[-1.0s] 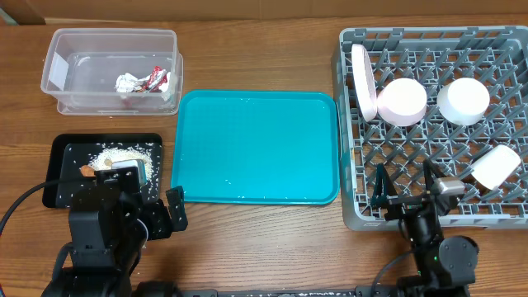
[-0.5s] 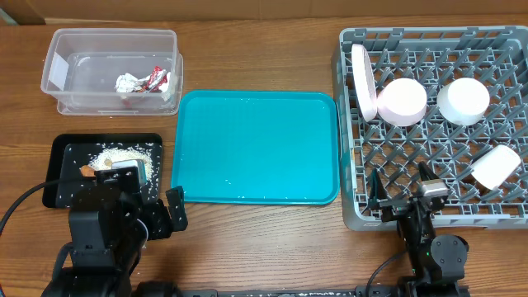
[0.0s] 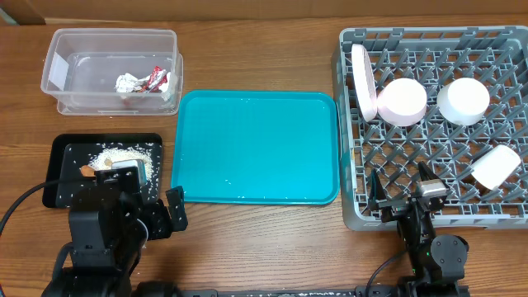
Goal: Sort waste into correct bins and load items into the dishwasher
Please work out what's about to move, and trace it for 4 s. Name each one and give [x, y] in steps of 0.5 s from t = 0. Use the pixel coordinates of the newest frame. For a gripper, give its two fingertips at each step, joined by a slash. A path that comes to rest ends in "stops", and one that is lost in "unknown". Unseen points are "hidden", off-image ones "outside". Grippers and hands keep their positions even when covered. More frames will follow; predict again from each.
robot's left gripper: [133, 197]/[181, 190] [133, 197]/[181, 190] [135, 193]/[182, 188] [139, 169]/[185, 170] [145, 174]/[190, 175] stops

